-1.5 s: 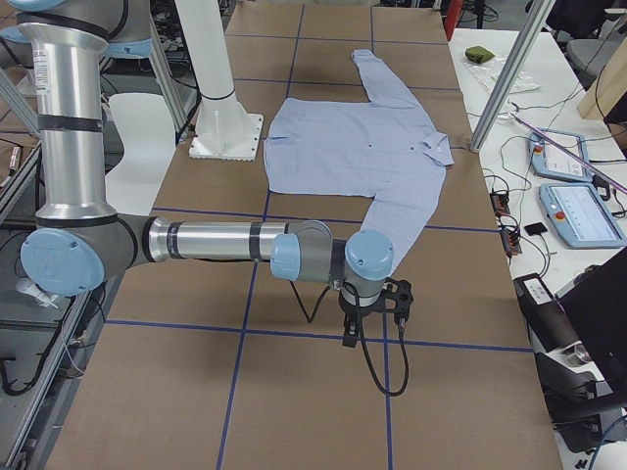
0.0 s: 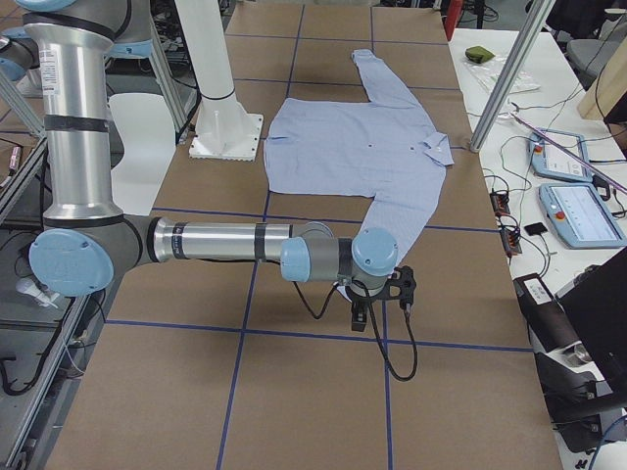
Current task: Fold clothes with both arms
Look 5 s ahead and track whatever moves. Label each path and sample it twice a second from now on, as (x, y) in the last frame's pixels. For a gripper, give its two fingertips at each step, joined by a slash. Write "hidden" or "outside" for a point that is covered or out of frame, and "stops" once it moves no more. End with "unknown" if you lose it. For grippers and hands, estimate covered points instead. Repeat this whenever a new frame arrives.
robot's right gripper: (359, 284)/(357, 318) (358, 278)/(357, 308) (344, 270)/(342, 296) (337, 273)/(336, 297) (337, 277)/(336, 298) (337, 280)/(336, 295) (337, 281)/(337, 293) (338, 282)/(338, 284) (344, 270)/(344, 270) (357, 210)/(357, 211) (377, 137)/(377, 137)

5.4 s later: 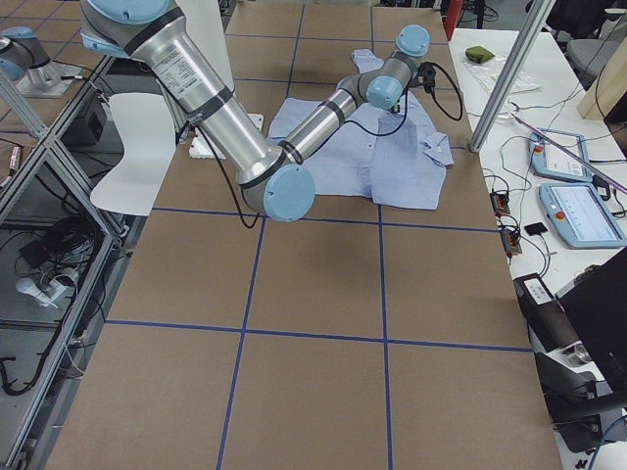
robot's left gripper: outside outside outside outside outside outside outside (371, 4)/(369, 11) (366, 29)/(368, 35) (362, 47)/(365, 52) (360, 50)/(363, 55)
robot's right gripper: (386, 109)/(386, 109) (395, 97)/(395, 97) (388, 103)/(388, 104) (382, 96)/(382, 96) (380, 99)/(380, 100) (381, 103)/(381, 104) (376, 89)/(380, 101) (369, 83)/(373, 98) (370, 108)/(374, 123) (372, 133)/(377, 150) (372, 136)/(378, 154)

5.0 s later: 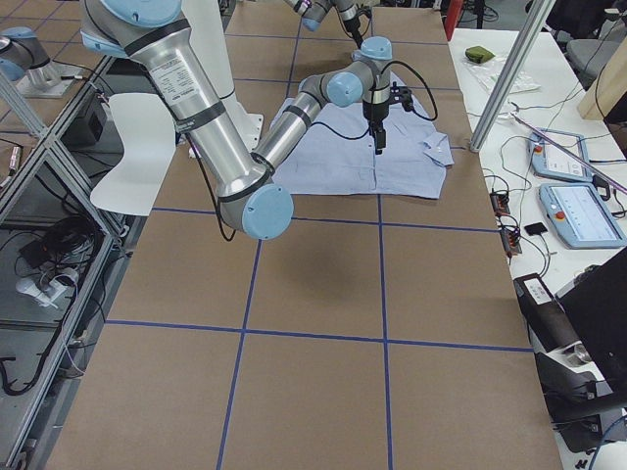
robot's left gripper: (360, 49)/(363, 55) (361, 52)/(362, 54) (361, 53)/(361, 53) (363, 51)/(363, 51) (372, 46)/(372, 46) (386, 45)/(386, 45) (400, 52)/(400, 52) (416, 63)/(416, 63) (415, 70)/(415, 70) (412, 74)/(412, 74) (407, 79)/(407, 79)
robot's right gripper: (372, 136)/(378, 154) (371, 136)/(377, 153) (371, 136)/(377, 154) (369, 137)/(375, 155) (366, 148)/(371, 167) (360, 168)/(366, 188) (361, 188)/(368, 209) (361, 196)/(368, 218) stops

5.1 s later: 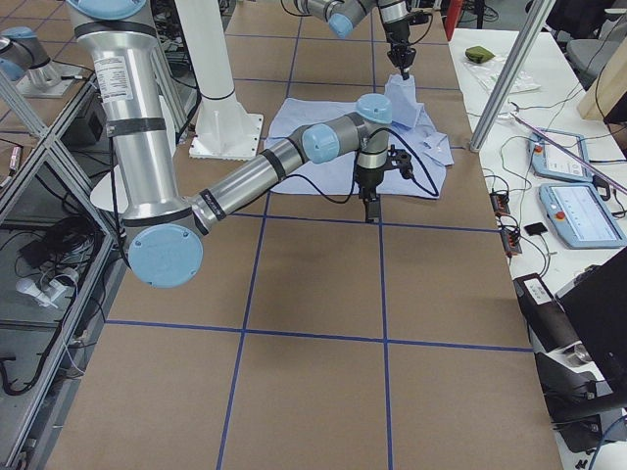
robot's left gripper: (406, 80)/(406, 80) (403, 86)/(404, 86) (405, 103)/(405, 103) (392, 126)/(392, 126) (385, 141)/(385, 141) (374, 133)/(379, 131) (365, 121)/(370, 119) (348, 99)/(352, 98) (338, 75)/(340, 78) (335, 67)/(337, 73) (335, 67)/(336, 73)
robot's right gripper: (362, 199)/(369, 221) (363, 199)/(369, 221) (363, 198)/(370, 221) (363, 199)/(370, 221) (363, 202)/(369, 224) (363, 203)/(370, 225) (362, 194)/(368, 217) (350, 168)/(352, 191) (324, 154)/(324, 175) (298, 158)/(295, 177) (283, 172)/(281, 189)

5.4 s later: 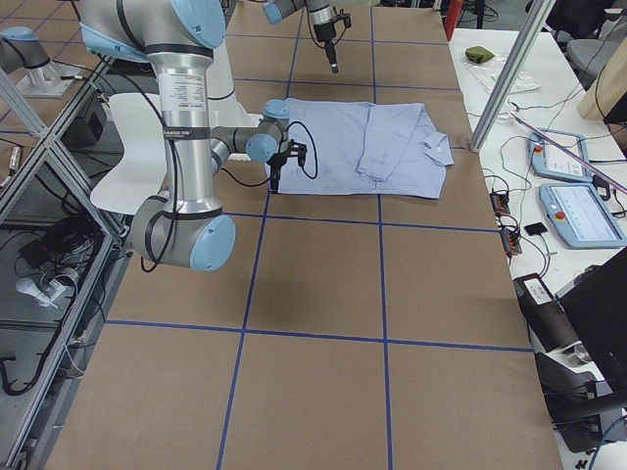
robot's left gripper: (335, 67)/(336, 74) (335, 68)/(336, 74) (335, 68)/(336, 75) (335, 69)/(337, 75) (336, 68)/(337, 75) (337, 69)/(338, 76) (329, 74)/(330, 82) (307, 84)/(308, 92) (289, 92)/(290, 101) stops
robot's right gripper: (276, 179)/(274, 194) (271, 184)/(270, 195) (270, 186)/(269, 193) (269, 187)/(268, 194) (269, 190)/(268, 192) (266, 183)/(266, 183) (280, 168)/(280, 169) (291, 157)/(291, 157) stops

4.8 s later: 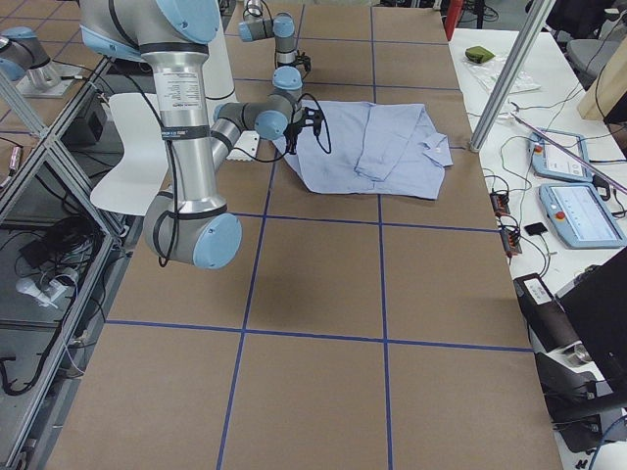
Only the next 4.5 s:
robot's left gripper: (288, 96)/(290, 105) (289, 98)/(291, 106) (290, 100)/(291, 105) (292, 98)/(293, 104) (292, 99)/(293, 103) (291, 100)/(292, 103) (292, 101)/(292, 102) (291, 94)/(291, 95) (290, 87)/(290, 87) (288, 77)/(288, 77)
robot's right gripper: (293, 154)/(293, 154) (293, 153)/(293, 153) (295, 152)/(295, 152) (295, 152)/(295, 152) (296, 152)/(296, 152) (296, 152)/(296, 152) (296, 152)/(296, 152) (295, 151)/(295, 151) (292, 145)/(292, 145) (287, 136)/(287, 136)

